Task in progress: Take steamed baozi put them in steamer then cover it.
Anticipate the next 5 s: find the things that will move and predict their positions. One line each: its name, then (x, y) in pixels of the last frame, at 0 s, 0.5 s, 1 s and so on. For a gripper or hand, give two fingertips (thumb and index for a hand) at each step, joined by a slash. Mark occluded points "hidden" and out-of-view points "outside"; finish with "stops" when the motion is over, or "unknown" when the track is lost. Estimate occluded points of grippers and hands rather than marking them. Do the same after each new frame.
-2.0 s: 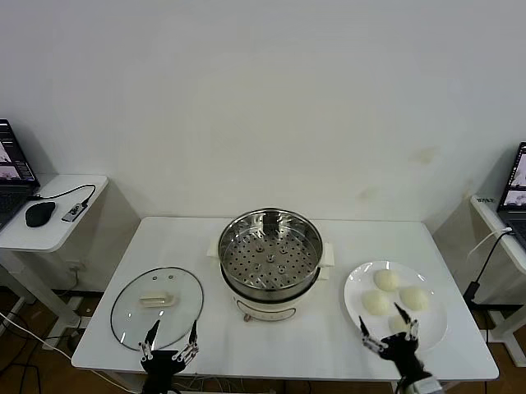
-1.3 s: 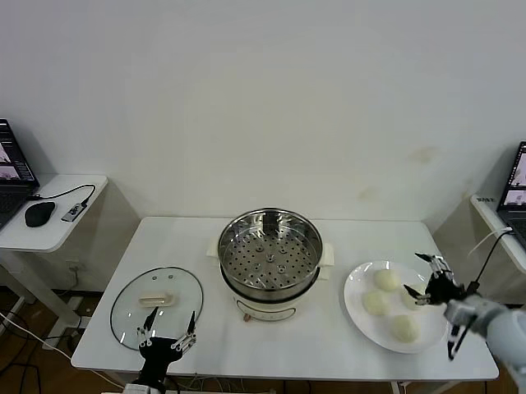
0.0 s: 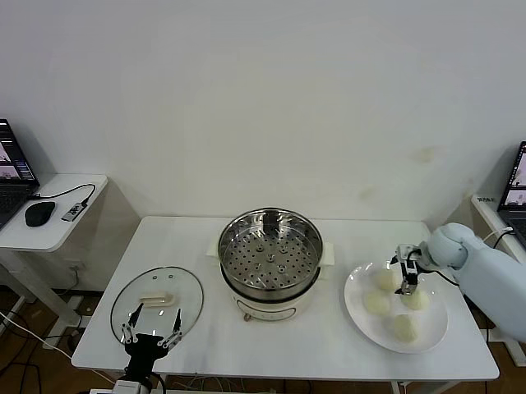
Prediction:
white baozi: (387, 280) (387, 280) (385, 271) (379, 237) (333, 216) (281, 214) (268, 227) (267, 233) stops
robot's left gripper: (143, 304)/(181, 309) (142, 304)/(179, 309) (141, 304)/(178, 309) (146, 305)/(182, 308) (138, 303)/(175, 304) (131, 298)/(169, 298) (132, 297)/(169, 297) stops
robot's right gripper: (391, 267)/(394, 294) (390, 271)/(392, 292) (392, 263)/(394, 281) (376, 218)/(379, 238) (310, 192)/(318, 212) (269, 212)/(283, 228) (260, 223)/(278, 233) (256, 225)/(282, 236) (276, 201)/(299, 222) (348, 226)/(363, 255) (381, 266)/(393, 298)

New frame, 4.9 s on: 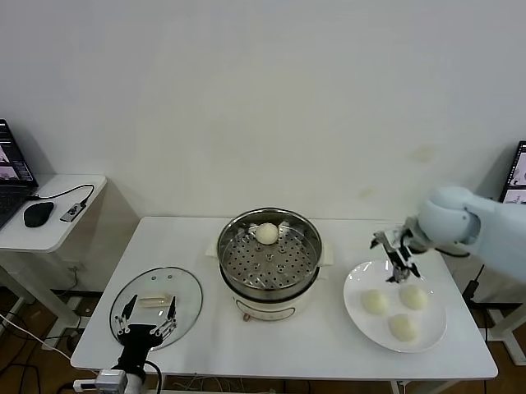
white baozi: (376, 302) (376, 302) (376, 302) (377, 296) (378, 290) (365, 256) (317, 227) (266, 233) (244, 246) (240, 249) (240, 250)
robot's left gripper: (137, 295)/(175, 297) (128, 297)/(167, 298) (124, 296)/(163, 297) (123, 296)/(162, 297) (124, 296)/(163, 297) (130, 294)/(168, 296) (128, 292)/(166, 293) (125, 291)/(163, 292) (123, 288)/(162, 289) (124, 289)/(163, 290) (128, 290)/(166, 291)
robot's right gripper: (379, 260)/(391, 291) (388, 283)/(398, 313) (380, 285)/(388, 314) (374, 290)/(380, 316) (376, 285)/(381, 307) (364, 236)/(368, 258) (307, 212)/(309, 235) (260, 227)/(262, 249) (242, 238)/(244, 260) (250, 228)/(254, 257) (307, 226)/(316, 256)

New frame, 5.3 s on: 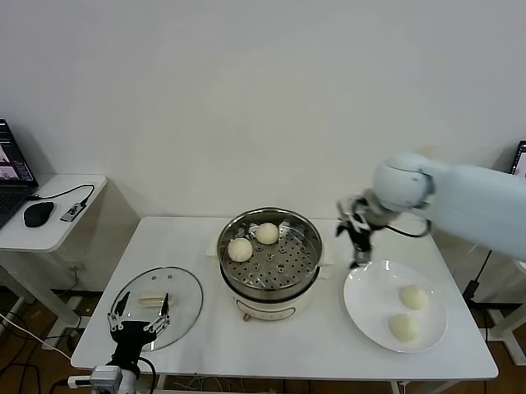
white baozi: (404, 328) (404, 328) (404, 328) (404, 327) (404, 323) (402, 307) (377, 257) (319, 234) (272, 249) (262, 265) (261, 268)
robot's left gripper: (130, 292)/(168, 294) (132, 296)/(171, 298) (128, 297)/(167, 299) (126, 297)/(165, 299) (125, 297)/(165, 298) (126, 296)/(165, 298) (127, 294)/(166, 296) (121, 293)/(161, 295) (117, 290)/(158, 291) stops
robot's right gripper: (351, 245)/(362, 276) (396, 283)/(408, 316) (402, 304)/(414, 336) (402, 311)/(413, 342) (403, 315)/(410, 338) (401, 297)/(407, 318) (377, 240)/(382, 261) (304, 222)/(314, 243) (261, 246)/(278, 262) (253, 264)/(274, 274) (251, 264)/(280, 275)

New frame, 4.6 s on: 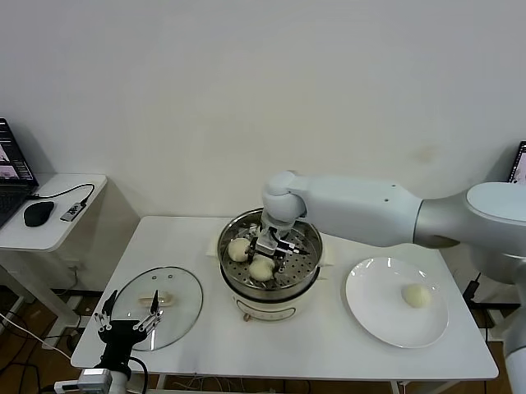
white baozi: (417, 295) (417, 295) (417, 295) (417, 295) (417, 295) (417, 295) (417, 295) (417, 294) (401, 284) (361, 261) (321, 239)
human hand: outside outside (2, 269)/(8, 259) (3, 258)/(10, 246) (5, 242)/(12, 227) (5, 242)/(12, 227) (6, 242)/(12, 227) (6, 242)/(12, 227) (6, 242)/(12, 227) outside outside
robot's left gripper: (118, 290)/(158, 290) (118, 290)/(158, 291) (121, 288)/(161, 290) (130, 288)/(168, 291) (131, 290)/(170, 293) (127, 292)/(165, 295) (126, 293)/(165, 295) (126, 293)/(165, 295) (126, 293)/(165, 295) (131, 291)/(169, 294) (130, 291)/(168, 293)
robot's right gripper: (253, 266)/(274, 275) (251, 260)/(281, 272) (284, 231)/(309, 253) (358, 236)/(372, 266) (407, 262)/(417, 293) (426, 276)/(431, 305) (419, 279)/(423, 308) (417, 283)/(420, 307) (419, 277)/(422, 298) (381, 230)/(383, 253) (320, 212)/(320, 235)

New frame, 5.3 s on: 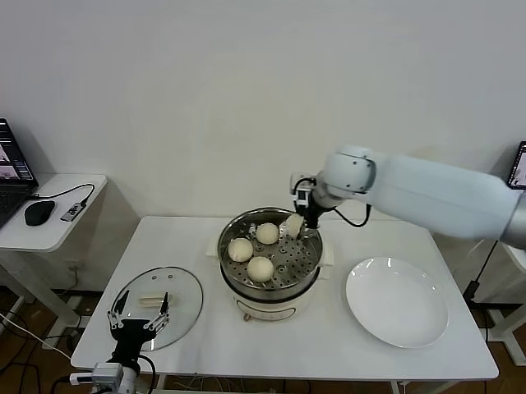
white baozi: (297, 225) (292, 236) (287, 248) stops
robot's left gripper: (130, 290)/(168, 292) (130, 290)/(168, 292) (130, 289)/(168, 291) (131, 290)/(169, 292) (133, 290)/(170, 292) (122, 295)/(160, 298) (101, 293)/(133, 308) (125, 289)/(141, 309) (139, 279)/(149, 300) (146, 272)/(155, 292) (151, 273)/(156, 286)
robot's right gripper: (300, 216)/(299, 239) (292, 228)/(292, 251) (290, 237)/(289, 260) (290, 227)/(289, 256) (289, 214)/(282, 245) (311, 201)/(291, 228) (395, 218)/(361, 234) (472, 258)/(431, 263) (496, 282)/(451, 282) (494, 291)/(450, 291) (488, 295)/(444, 295)

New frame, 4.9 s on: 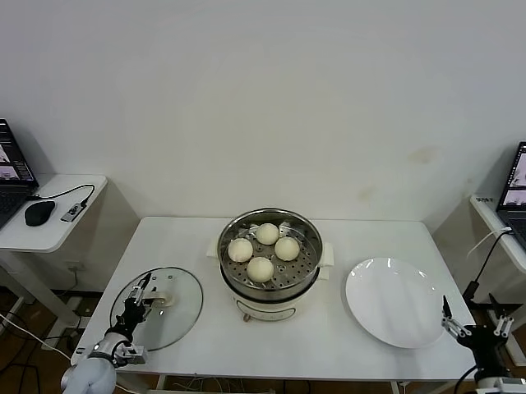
glass lid with cream handle: (157, 309) (154, 306) (152, 292) (153, 266) (170, 246) (218, 238) (253, 242) (267, 246) stops
robot's left gripper: (150, 272)/(156, 288) (153, 279)/(155, 283) (141, 271)/(142, 273) (121, 234)/(122, 236) (165, 212)/(166, 214) (215, 203)/(215, 206) (252, 208)/(253, 210) (270, 213)/(270, 215) (272, 215)/(272, 217) (271, 213)/(272, 221) (265, 212)/(271, 236)
robot's right gripper: (489, 294)/(446, 295) (481, 294)/(438, 296) (474, 292)/(432, 294) (463, 291)/(422, 295) (449, 296)/(410, 300) (439, 297)/(400, 301) (435, 302)/(397, 305) (434, 303)/(396, 306) stops

